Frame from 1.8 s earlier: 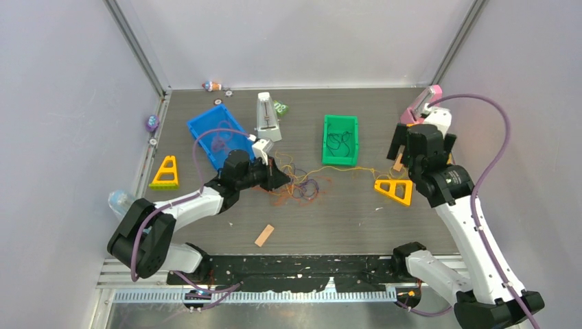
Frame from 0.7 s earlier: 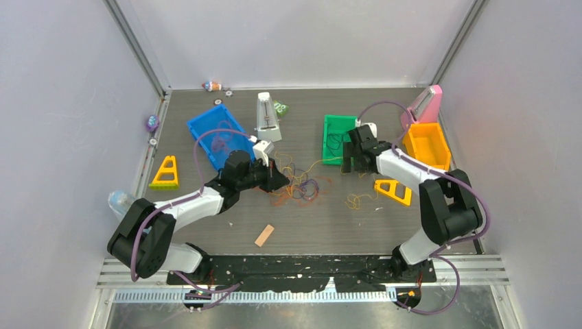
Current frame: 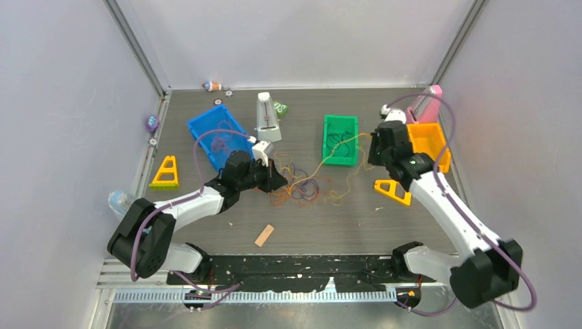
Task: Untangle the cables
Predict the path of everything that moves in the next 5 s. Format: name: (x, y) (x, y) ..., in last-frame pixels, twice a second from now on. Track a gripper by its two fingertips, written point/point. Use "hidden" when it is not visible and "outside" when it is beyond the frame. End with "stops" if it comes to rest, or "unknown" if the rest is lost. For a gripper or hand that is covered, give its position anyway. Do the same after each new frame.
long yellow cable: (335, 168) (381, 141) (404, 137) (425, 126) (428, 116) (436, 107) (444, 99) (448, 116) (474, 120) (466, 122) (434, 121)
orange cable: (312, 191) (314, 189) (324, 188) (337, 189) (344, 192) (342, 191) (337, 188) (324, 186) (313, 188) stops
dark purple cable: (308, 189) (308, 186) (315, 190) (319, 190) (321, 190) (321, 190) (321, 190) (319, 188) (312, 188) stops
robot's left gripper: (286, 180)/(287, 180) (294, 171)/(296, 172) (282, 180)/(295, 183) (278, 180)/(278, 180) (299, 184)/(313, 194) (345, 183)/(357, 202) (364, 192)/(364, 193) (303, 185)/(304, 186) (288, 181)/(289, 181) (293, 182)/(293, 182) (295, 183)/(295, 184)
robot's right gripper: (372, 153)/(373, 153) (425, 104)/(427, 104) (456, 93)/(459, 94) (489, 85)/(491, 86) (471, 72)/(474, 73) (478, 60)/(480, 61) (492, 58)/(494, 59) (512, 78)/(514, 80) (524, 62)/(526, 64) (505, 67)/(507, 68) (488, 66)/(489, 67)

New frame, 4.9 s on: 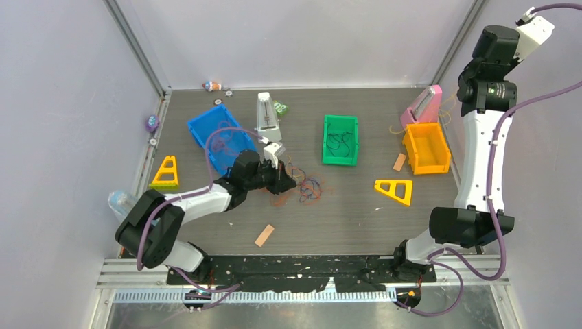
long yellow cable: (441, 111) (419, 145) (409, 154) (407, 156) (407, 156) (407, 156) (407, 156) (412, 155) stops
robot's right gripper: (490, 66)/(492, 67) (456, 102)/(457, 103) (429, 145)/(430, 146) (426, 144)/(441, 160) (414, 133)/(435, 152) (397, 159)/(416, 178) (399, 169)/(402, 172) (420, 149)/(420, 150) (429, 144)/(429, 145) (419, 149)/(427, 162) (418, 133)/(435, 155)

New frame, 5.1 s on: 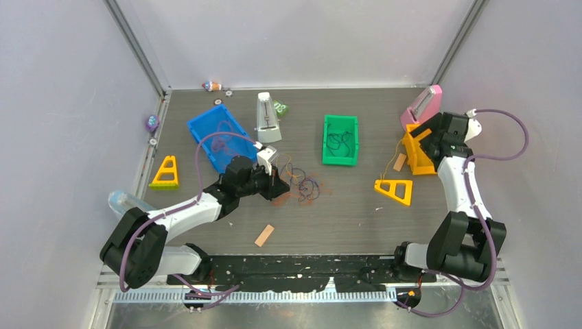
long yellow cable: (412, 154) (412, 154) (412, 154) (412, 154) (417, 146) (425, 147) (426, 147) (423, 147) (423, 147) hidden (423, 147)
robot's right gripper: (415, 134)/(433, 155) (383, 162)/(403, 176) (373, 173)/(387, 182) (381, 177)/(382, 177) (431, 138)/(431, 139) (441, 164)/(442, 165) (438, 161)/(439, 162) (420, 155)/(425, 161) (424, 125)/(443, 145) (355, 148)/(377, 154) (318, 188)/(336, 182)

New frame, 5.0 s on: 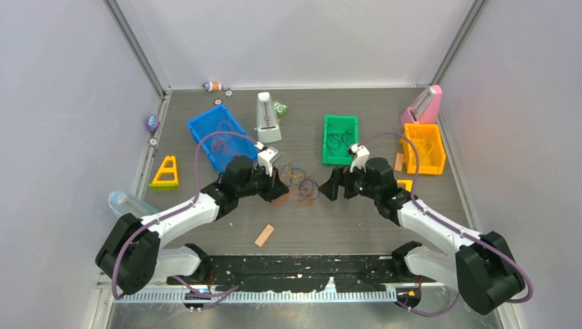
orange cable: (313, 189) (313, 191) (314, 194) (314, 182) (315, 153) (316, 154) (317, 153) (297, 125) (257, 108) (255, 118) (219, 111)
dark purple cable: (308, 189) (309, 201) (310, 213) (308, 215) (306, 200) (312, 197) (315, 197) (307, 184) (312, 182) (345, 175) (360, 172)
robot's left gripper: (288, 189)/(289, 189) (285, 184)/(286, 185) (308, 174)/(309, 174) (327, 176)/(328, 177) (318, 116)/(319, 117) (320, 133)/(321, 133) (325, 138)/(326, 139) (290, 67)/(291, 68) (225, 55)/(226, 55) (189, 67)/(190, 67) (168, 77)/(169, 76)
robot's right gripper: (320, 188)/(338, 182) (310, 187)/(325, 180) (310, 199)/(321, 182) (300, 213)/(306, 195) (299, 201)/(305, 193) (310, 195)/(327, 178) (302, 188)/(319, 172) (303, 195)/(310, 192) (331, 191)/(331, 191) (382, 189)/(383, 190) (421, 197)/(421, 198)

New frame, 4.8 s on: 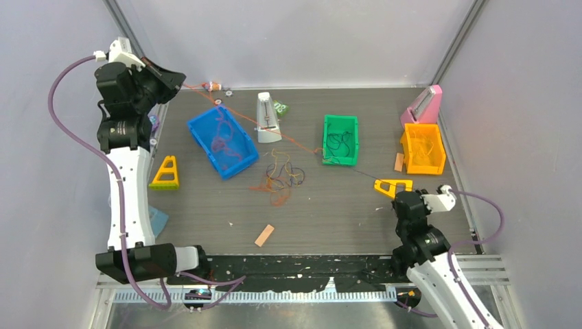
orange cable: (255, 122) (183, 99) (190, 93) (199, 87) (202, 79) (210, 115) (216, 131) (220, 134) stops
dark purple cable: (360, 172) hidden hidden (376, 184) (376, 183) (378, 188) (377, 183) (372, 168) (361, 140) (343, 140) (339, 144)
robot's left gripper: (182, 74)/(183, 74) (170, 81)/(171, 80) (187, 74)/(187, 73) (193, 45)/(194, 45) (201, 34)/(202, 33) (211, 86)/(211, 86) (200, 134)/(219, 121) (206, 142)/(232, 132) (218, 167)/(243, 163) (228, 182)/(251, 181) (229, 181)/(252, 181)
robot's right gripper: (403, 194)/(403, 195) (424, 194)/(424, 195) (397, 166)/(398, 167) (383, 160)/(384, 161) (383, 158)/(384, 159) (383, 160)/(384, 161) (383, 161)/(384, 161) (373, 137)/(374, 137) (358, 106)/(359, 106) (347, 109)/(348, 109) (346, 129)/(348, 129)

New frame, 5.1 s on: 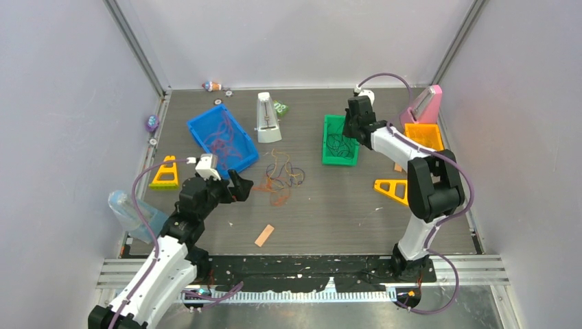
dark purple cable: (286, 175) (286, 175) (286, 175) (286, 175) (286, 175) (286, 175) (286, 175) (287, 175) (292, 179) (296, 185) (298, 184)
short yellow cable: (283, 169) (283, 169) (283, 169) (283, 169) (283, 169) (283, 169) (283, 169) (285, 170) (293, 175) stops
robot's left gripper: (229, 181)/(252, 181) (231, 182)/(253, 182) (228, 182)/(251, 182) (230, 182)/(253, 183) (239, 185)/(261, 188) (249, 188)/(272, 191) (256, 177)/(276, 180) (262, 170)/(281, 174) (266, 170)/(282, 174) (276, 170)/(279, 171) (283, 172)/(284, 173)
robot's right gripper: (347, 130)/(348, 130) (341, 127)/(342, 127) (335, 132)/(341, 133) (336, 112)/(359, 115) (341, 129)/(366, 132) (313, 165)/(330, 161) (293, 183)/(301, 178) (296, 180)/(297, 180) (311, 183)/(311, 182) (322, 188)/(333, 183) (315, 189)/(334, 180)

